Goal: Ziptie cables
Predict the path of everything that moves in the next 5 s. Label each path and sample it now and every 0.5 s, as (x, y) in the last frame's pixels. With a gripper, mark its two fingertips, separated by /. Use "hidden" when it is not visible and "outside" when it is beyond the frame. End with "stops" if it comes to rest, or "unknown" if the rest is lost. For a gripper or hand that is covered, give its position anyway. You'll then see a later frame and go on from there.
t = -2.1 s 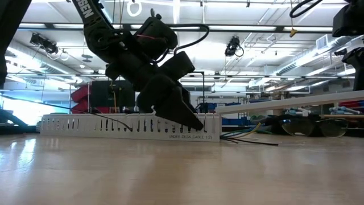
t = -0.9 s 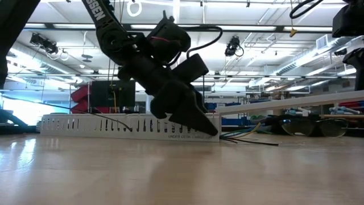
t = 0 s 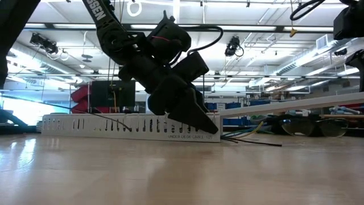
long white duct cover: (295, 105) (295, 105) (295, 104) (295, 102) (295, 104) (293, 104) (292, 110) (291, 118) (291, 120) stops
robot's right gripper: outside outside outside outside outside outside outside/(359, 102) outside/(353, 101) (333, 94)/(316, 100) (277, 104)/(277, 104) (265, 112)/(265, 112)

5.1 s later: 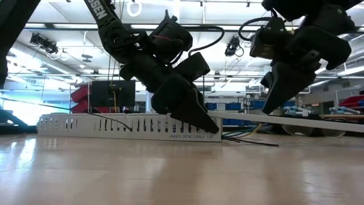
robot's left gripper: (219, 130)/(217, 132) (219, 130)/(217, 132) (221, 128)/(219, 130) (220, 128)/(219, 131) (218, 129)/(217, 135) (213, 130)/(210, 137) (196, 130)/(190, 136) (193, 132)/(186, 139) (196, 130)/(190, 136) (196, 130)/(191, 135) (199, 129)/(192, 134)
robot's right gripper: (263, 111)/(263, 111) (251, 116)/(251, 116) (242, 111)/(242, 111) (236, 106)/(236, 106) (237, 106)/(237, 106) (237, 106)/(237, 106) (237, 105)/(237, 105) (227, 98)/(227, 98) (220, 108)/(220, 108) (213, 111)/(213, 111) (214, 111)/(214, 111)

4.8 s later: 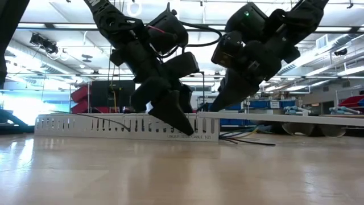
white slotted cable duct: (127, 126) (129, 126) (131, 126) (131, 126) (130, 126) (131, 126) (134, 125) (137, 124) (139, 121) (142, 117) (142, 116)
long white duct cover: (285, 118) (285, 117) (285, 117) (285, 118) (286, 118) (286, 118) (288, 118) (289, 117) (290, 116) stops
bundle of coloured wires: (241, 136) (241, 136) (241, 136) (241, 136) (242, 136) (243, 135) (246, 135) (249, 135) (252, 135) (256, 135) (258, 135)
robot's left gripper: (199, 129)/(192, 134) (199, 129)/(191, 134) (202, 127)/(194, 132) (204, 126)/(195, 130) (203, 126)/(196, 129) (205, 125)/(197, 128) (209, 121)/(200, 126) (211, 119)/(202, 123) (214, 116)/(204, 119) (216, 113)/(207, 116) (218, 111)/(210, 114)
robot's right gripper: (212, 111)/(212, 111) (217, 112)/(217, 112) (217, 115)/(217, 115) (217, 116)/(217, 116) (218, 116)/(218, 116) (219, 115)/(219, 115) (225, 112)/(225, 112) (222, 107)/(222, 107) (222, 105)/(222, 105) (219, 103)/(219, 103) (219, 103)/(219, 103)

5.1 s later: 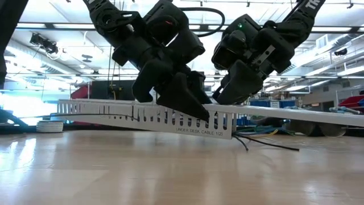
white slotted cable duct: (142, 117) (148, 126) (151, 127) (156, 127) (163, 127) (170, 125) (165, 128) (151, 127) (135, 127) (130, 127) (129, 127)
long white duct cover: (291, 114) (291, 114) (291, 114) (292, 113) (297, 112) (304, 113) (303, 113) (296, 114) (292, 116) stops
bundle of coloured wires: (258, 135) (262, 137) (264, 137) (265, 137) (281, 138) (298, 139) (294, 140) (278, 139) (263, 138) (258, 137) (257, 137)
thin black cable: (71, 115) (81, 126) (89, 122) (95, 119) (98, 118) (109, 117) (108, 119) (93, 120) (75, 123) (69, 132) (67, 138)
robot's left gripper: (218, 112)/(210, 115) (218, 110)/(208, 116) (195, 119)/(182, 127) (180, 126)/(167, 134) (190, 124)/(176, 132) (200, 119)/(188, 126) (190, 126)/(177, 134) (173, 136)/(162, 141) (157, 142)/(150, 147) (151, 145)/(142, 150) (151, 145)/(140, 150)
robot's right gripper: (219, 104)/(219, 104) (223, 108)/(223, 108) (228, 111)/(228, 111) (229, 111)/(229, 111) (232, 109)/(232, 109) (229, 111)/(229, 111) (208, 82)/(208, 82) (213, 67)/(213, 67) (250, 63)/(250, 63) (267, 107)/(264, 110) (259, 90)/(259, 90)

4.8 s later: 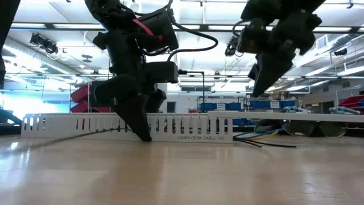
white slotted cable duct: (129, 127) (129, 127) (130, 127) (132, 127) (132, 127) (131, 127) (131, 127) (130, 127) (119, 127) stops
bundle of coloured wires: (257, 137) (258, 137) (259, 137) (261, 137) (261, 137) (261, 137) (262, 137) (262, 137) (247, 137) stops
thin black cable: (68, 138) (67, 137) (67, 136) (68, 134) (68, 135) (67, 135) (67, 136) (67, 137) (61, 129) stops
robot's left gripper: (151, 145)/(140, 150) (152, 146)/(141, 150) (156, 144)/(146, 149) (162, 141)/(151, 146) (183, 126)/(174, 130) (194, 124)/(186, 127) (197, 127)/(190, 130) (199, 126)/(193, 129) stops
robot's right gripper: (254, 96)/(253, 96) (247, 95)/(247, 95) (238, 97)/(238, 97) (240, 104)/(240, 104) (240, 105)/(240, 105) (235, 101)/(235, 101) (232, 107)/(232, 107) (232, 108)/(232, 108) (224, 114)/(224, 115) (223, 114)/(223, 114) (219, 111)/(219, 111)

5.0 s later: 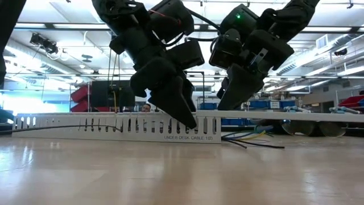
white slotted cable duct: (118, 127) (117, 127) (117, 126) (110, 127) (106, 127) (106, 127) (110, 127) (114, 127) (121, 125) (128, 124) (131, 126)
bundle of coloured wires: (246, 137) (247, 137) (246, 137) (244, 137) (242, 137) (242, 137) (244, 137) (247, 137) (251, 138) (259, 138) (263, 138)
thin black cable: (61, 126) (61, 126) (60, 127) (58, 131) (57, 133) (57, 132) (58, 131) (60, 131) (62, 134) (65, 137) (66, 141)
robot's left gripper: (200, 125)/(195, 127) (200, 125)/(196, 127) (200, 125)/(195, 127) (195, 127)/(187, 131) (181, 124)/(168, 129) (174, 131)/(162, 136) (175, 132)/(166, 135) (178, 130)/(170, 134) (181, 129)/(172, 133) (189, 128)/(182, 132) (195, 125)/(188, 129)
robot's right gripper: (219, 111)/(219, 111) (218, 108)/(218, 108) (210, 112)/(210, 112) (214, 117)/(214, 117) (216, 119)/(216, 119) (217, 119)/(217, 119) (217, 118)/(217, 118) (215, 115)/(215, 115) (218, 113)/(218, 113) (211, 109)/(211, 109) (204, 115)/(204, 115)

